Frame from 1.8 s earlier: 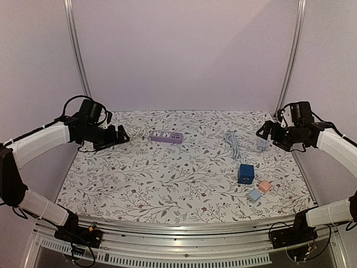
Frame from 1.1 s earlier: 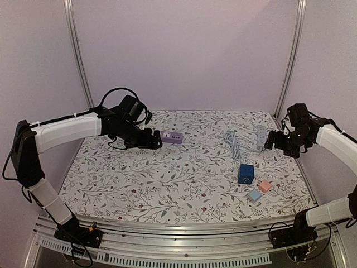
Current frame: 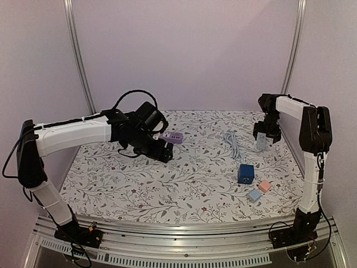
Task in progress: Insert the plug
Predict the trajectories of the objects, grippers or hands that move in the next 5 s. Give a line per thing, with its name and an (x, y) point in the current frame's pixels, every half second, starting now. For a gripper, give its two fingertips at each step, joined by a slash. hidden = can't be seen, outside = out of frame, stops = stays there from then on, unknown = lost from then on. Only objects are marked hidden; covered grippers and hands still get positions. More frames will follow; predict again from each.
light blue power strip: (261, 138) (262, 138) (255, 140) (248, 142) (231, 150) (222, 162) (220, 174) (216, 178) stops
bundled light blue cord: (234, 146) (234, 146) (228, 147) (223, 148) (205, 157) (195, 172) (193, 184) (192, 186) stops
robot's left gripper: (152, 152)/(172, 158) (153, 151)/(173, 157) (156, 149)/(175, 156) (154, 150)/(174, 157) (147, 153)/(167, 159) (135, 154)/(156, 160) (122, 154)/(144, 159) (108, 162)/(128, 166) (101, 166)/(120, 169) (103, 166)/(122, 172) (119, 161)/(140, 166)
robot's right gripper: (257, 139)/(273, 142) (258, 145)/(270, 147) (259, 146)/(267, 147) (246, 147)/(254, 149) (222, 155)/(230, 157) (211, 168)/(221, 169) (214, 185)/(225, 186) (210, 189)/(220, 190) (205, 193)/(218, 195) (197, 178)/(221, 181) (217, 168)/(243, 169)

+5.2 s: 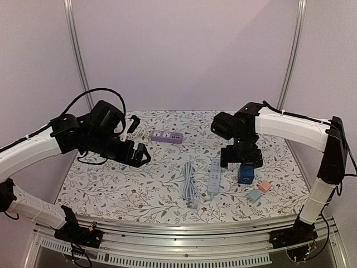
dark blue cube adapter: (246, 174) (246, 174) (246, 174) (246, 174) (245, 174) (246, 172) (241, 162) (227, 155) (215, 156) (211, 157) (207, 161)
robot's left gripper: (130, 155)/(150, 159) (141, 150)/(162, 153) (150, 143)/(172, 146) (156, 139)/(177, 142) (150, 143)/(172, 147) (152, 145)/(173, 147) (161, 143)/(182, 142) (177, 147)/(196, 140) (189, 151)/(207, 142) (197, 153)/(213, 144) (201, 158)/(216, 150)
robot's right gripper: (228, 167)/(253, 167) (238, 171)/(261, 170) (239, 174)/(260, 172) (239, 178)/(255, 176) (240, 177)/(254, 175) (241, 176)/(255, 174) (239, 164)/(253, 163) (224, 161)/(238, 157) (215, 163)/(227, 156) (211, 163)/(223, 155) (208, 169)/(219, 159)

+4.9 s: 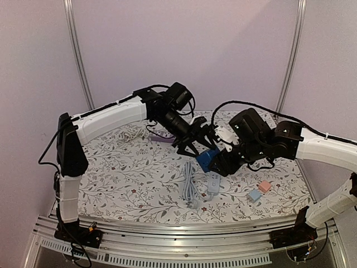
light blue power strip: (215, 176) (215, 176) (215, 176) (215, 176) (215, 176) (215, 176) (215, 176) (215, 176) (215, 176) (213, 177) (203, 177)
bundled light blue cord: (190, 185) (190, 185) (190, 185) (190, 185) (190, 185) (190, 185) (190, 185) (190, 185) (190, 185) (194, 190) (196, 199)
dark blue cube adapter: (208, 160) (204, 165) (203, 167) (202, 167) (200, 165) (189, 153) (176, 141) (161, 134) (152, 136) (149, 144) (152, 148)
robot's left gripper: (200, 157)/(216, 149) (201, 162)/(213, 155) (200, 165)/(213, 158) (198, 168)/(211, 160) (199, 168)/(210, 161) (187, 156)/(199, 148) (170, 142)/(182, 138) (156, 135)/(170, 135) (142, 129)/(151, 138) (145, 137)/(148, 154) (150, 139)/(147, 158)
robot's right gripper: (208, 168)/(219, 158) (204, 173)/(215, 161) (205, 175)/(215, 163) (205, 174)/(215, 161) (205, 174)/(215, 161) (208, 169)/(229, 154) (224, 160)/(245, 156) (207, 179)/(229, 176) (207, 185)/(226, 182) (213, 185)/(223, 181) (210, 186)/(216, 178)

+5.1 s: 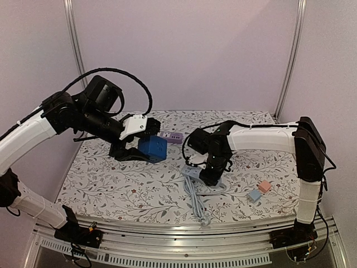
light blue power strip: (201, 176) (199, 178) (199, 178) (199, 178) (200, 177) (178, 169) (171, 182) stops
bundled light blue cord: (196, 200) (195, 199) (195, 199) (195, 199) (195, 199) (188, 197) (184, 205) stops
dark blue cube adapter: (152, 149) (145, 150) (145, 147) (150, 143) (148, 144) (138, 150) (125, 160) (132, 162) (140, 166) (152, 160) (152, 168)
robot's left gripper: (151, 140)/(148, 159) (144, 141)/(141, 159) (142, 139)/(139, 157) (149, 135)/(146, 152) (146, 136)/(143, 153) (139, 141)/(135, 158) (124, 153)/(120, 169) (133, 153)/(129, 168) (143, 159)/(136, 172) (153, 154)/(148, 166) (152, 165)/(148, 175)
robot's right gripper: (208, 185)/(213, 176) (192, 183)/(195, 172) (195, 179)/(204, 163) (201, 188)/(211, 175) (204, 184)/(209, 177) (184, 173)/(187, 165) (179, 189)/(180, 181) (179, 194)/(184, 175) (194, 174)/(205, 155) (218, 177)/(236, 163) (225, 177)/(245, 165)

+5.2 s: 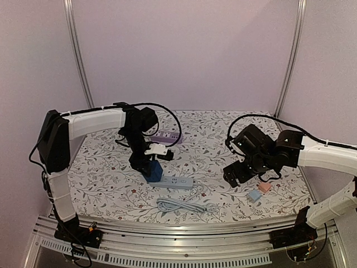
robot's left gripper: (153, 166)/(149, 176) (153, 166)/(150, 177) (153, 167)/(151, 178) (154, 167)/(151, 179) (154, 167)/(152, 179) (157, 169)/(155, 180) (156, 169)/(155, 180) (156, 168)/(156, 179) (157, 167)/(157, 179) (161, 161)/(162, 179) (159, 153)/(160, 173)
robot's right gripper: (224, 178)/(245, 166) (226, 182)/(246, 169) (226, 183)/(247, 170) (228, 187)/(248, 173) (230, 189)/(250, 174) (230, 190)/(250, 176) (228, 192)/(248, 178) (225, 187)/(245, 173) (227, 184)/(248, 170) (227, 183)/(249, 169) (230, 179)/(252, 167)

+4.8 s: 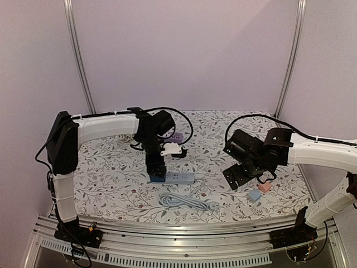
small light blue plug: (254, 196) (254, 196) (254, 196) (254, 196) (254, 196) (255, 197) (255, 195) (248, 182) (236, 162) (226, 163) (220, 161)
robot's left gripper: (161, 159)/(162, 178) (151, 138)/(156, 159) (124, 119)/(140, 136) (117, 124)/(136, 137) (118, 132)/(136, 143) (119, 138)/(135, 148) (120, 138)/(136, 148) (123, 136)/(138, 145) (138, 138)/(152, 141) (149, 144)/(164, 143) (164, 148)/(176, 144)
robot's right gripper: (228, 180)/(250, 167) (237, 175)/(261, 165) (250, 172)/(274, 169) (254, 180)/(278, 183) (250, 189)/(270, 197) (248, 192)/(262, 202) (249, 194)/(258, 200) (243, 183)/(251, 188) (229, 161)/(238, 164) (222, 165)/(230, 163) (216, 167)/(222, 160)

